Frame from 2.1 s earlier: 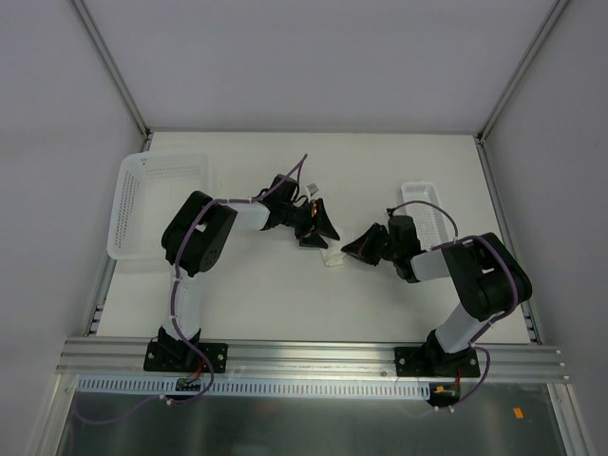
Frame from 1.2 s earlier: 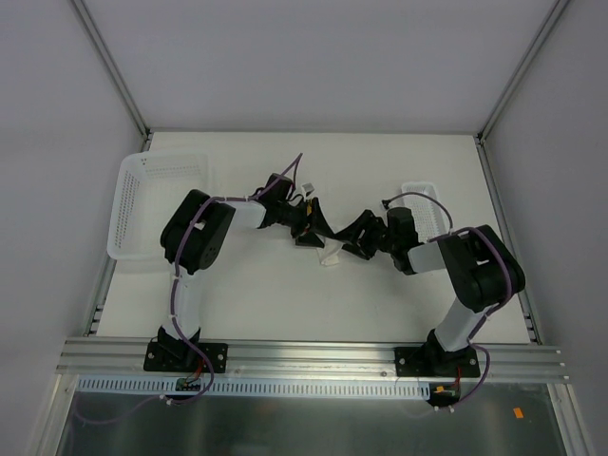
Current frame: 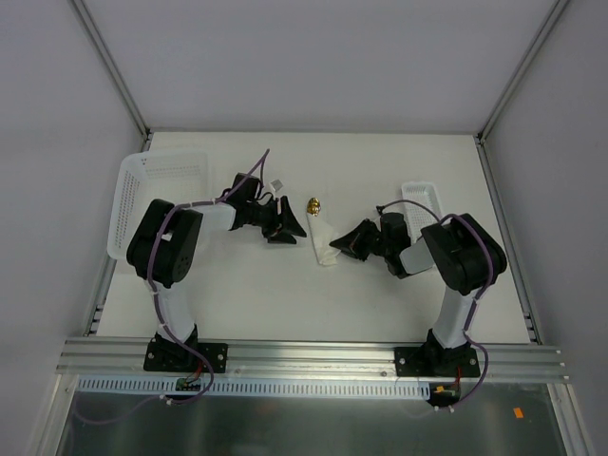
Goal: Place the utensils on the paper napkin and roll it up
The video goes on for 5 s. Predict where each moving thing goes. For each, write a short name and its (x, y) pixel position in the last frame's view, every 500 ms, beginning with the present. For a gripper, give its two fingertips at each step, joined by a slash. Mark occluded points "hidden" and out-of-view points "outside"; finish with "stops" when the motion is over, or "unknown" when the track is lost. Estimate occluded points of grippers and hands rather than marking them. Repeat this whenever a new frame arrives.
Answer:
robot's left gripper: (299, 241)/(307, 235) (308, 244)/(315, 239) (317, 241)/(325, 236) (319, 240)/(319, 240) (319, 242)/(319, 242) (313, 245)/(320, 240) (313, 247)/(322, 239) (314, 249)/(324, 241) (317, 252)/(326, 244) (319, 251)/(327, 244) (319, 245)/(321, 242)

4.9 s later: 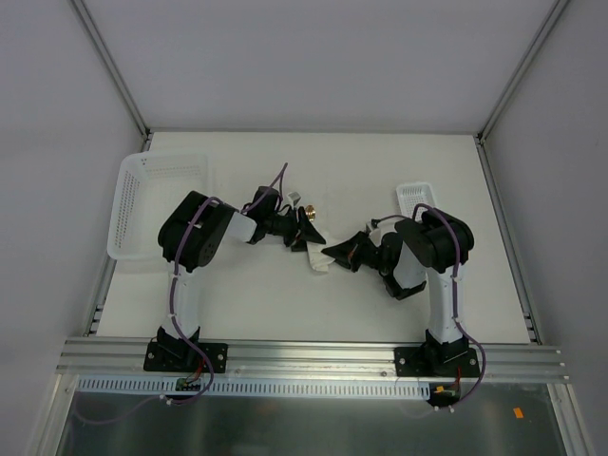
white paper napkin: (319, 246) (319, 247) (313, 223) (309, 212) (310, 212) (310, 204) (307, 199) stops
gold utensils: (314, 237) (315, 237) (310, 210) (304, 199) (306, 198) (303, 188) (299, 182) stops
robot's left gripper: (319, 247)/(324, 242) (321, 243)/(321, 243) (318, 218)/(318, 218) (312, 209)/(312, 209) (315, 211)/(315, 211) (314, 200)/(314, 200) (308, 186)/(308, 186) (305, 195)/(305, 195) (311, 191)/(311, 191) stops
robot's right gripper: (323, 252)/(323, 252) (323, 252)/(323, 252) (331, 228)/(336, 234) (326, 226)/(337, 227) (325, 227)/(327, 227) (326, 217)/(326, 217) (351, 194)/(356, 194) (314, 197)/(323, 195) (306, 200)/(316, 198) (304, 201)/(317, 199) (300, 205)/(312, 202)

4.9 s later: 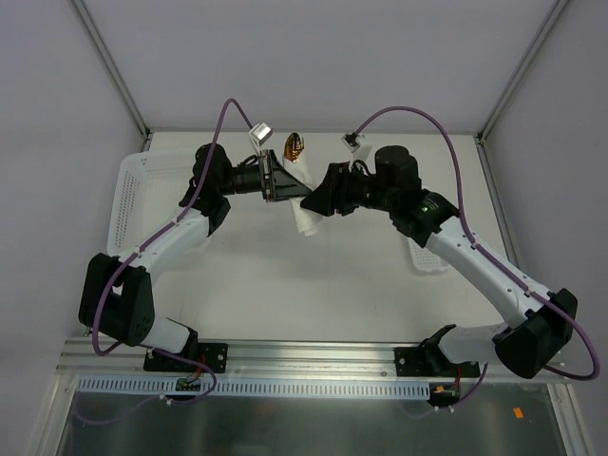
white paper napkin: (303, 196) (303, 197) (304, 199) (308, 196) (314, 192) (316, 199) (319, 202) (318, 202) (317, 208) (316, 216) (320, 209)
gold utensils: (300, 182) (301, 184) (303, 185) (309, 184) (315, 181) (317, 188) (321, 192) (319, 191) (319, 197) (317, 206) (322, 199)
robot's left gripper: (311, 193)/(311, 192) (312, 193)/(312, 193) (312, 196)/(312, 195) (299, 188)/(302, 186) (282, 195)/(288, 198) (305, 216)/(307, 230) (312, 221)/(313, 234) (316, 222)/(317, 232) (320, 229)/(320, 229) (321, 246)/(321, 246) (316, 278)/(314, 280)
robot's right gripper: (301, 204)/(313, 201) (300, 206)/(309, 204) (303, 209)/(303, 209) (306, 208)/(306, 208) (318, 196)/(318, 196) (316, 201)/(316, 201) (316, 210)/(316, 210) (314, 211)/(314, 211) (315, 212)/(316, 212) (316, 223)/(316, 223) (315, 212)/(315, 213)

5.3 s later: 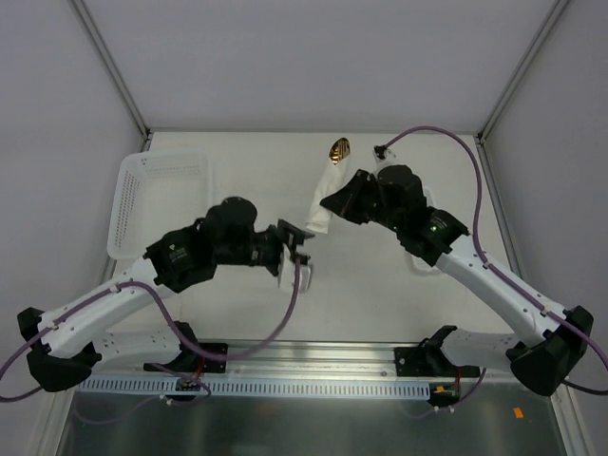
white paper napkin: (326, 196) (320, 179) (314, 172) (308, 173) (306, 174) (305, 175) (301, 177) (290, 186) (290, 186) (285, 187) (243, 186)
gold utensils: (329, 184) (321, 167) (315, 160) (309, 160) (307, 161) (306, 162) (301, 164) (290, 173) (290, 174) (285, 175) (244, 175)
robot's left gripper: (314, 237)/(311, 255) (291, 180)/(298, 188) (300, 191)/(303, 196) (309, 198)/(310, 200) (307, 204)/(308, 204) (293, 197)/(296, 200) (291, 180)/(292, 184) (295, 178)/(295, 180) (295, 187)/(295, 187) (293, 190)/(293, 190) (247, 175)/(247, 175)
robot's right gripper: (324, 202)/(324, 202) (317, 190)/(318, 190) (311, 183)/(311, 183) (304, 181)/(304, 181) (301, 185)/(303, 184) (303, 183)/(303, 183) (299, 186)/(299, 186) (288, 195)/(288, 195) (289, 197)/(289, 197) (288, 198)/(295, 194) (309, 187)/(321, 183)

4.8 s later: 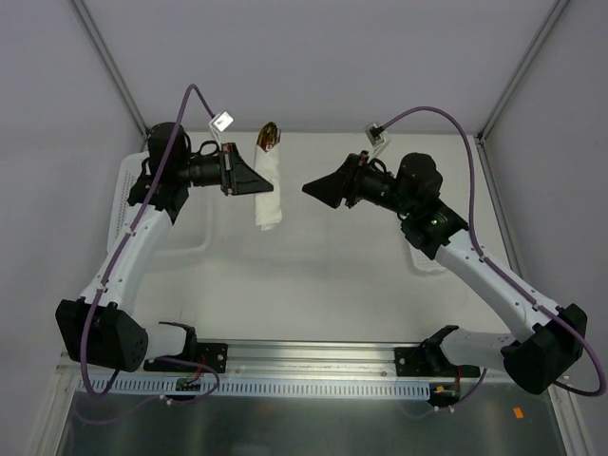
white paper napkin: (268, 186) (195, 186) (181, 205) (191, 208) (197, 208) (199, 207) (198, 208) stops
gold utensils: (269, 175) (195, 176) (182, 196) (192, 199) (198, 200) (199, 200) (199, 200) (197, 199) stops
robot's left gripper: (272, 185)/(272, 185) (200, 183)/(200, 183) (186, 202)/(186, 202) (196, 205)/(196, 205) (202, 206)/(202, 206) (204, 205)/(204, 205) (202, 209)/(205, 205) (195, 206)/(204, 201) (184, 200)/(197, 197) (153, 153)/(184, 156) (220, 158)/(249, 167)
robot's right gripper: (303, 187)/(314, 183) (308, 191)/(320, 189) (306, 199)/(318, 197) (306, 202)/(318, 201) (306, 204)/(318, 202) (306, 205)/(317, 204) (305, 206)/(316, 206) (304, 206)/(315, 206) (304, 206)/(315, 206) (314, 203)/(332, 202) (353, 200)/(382, 199)

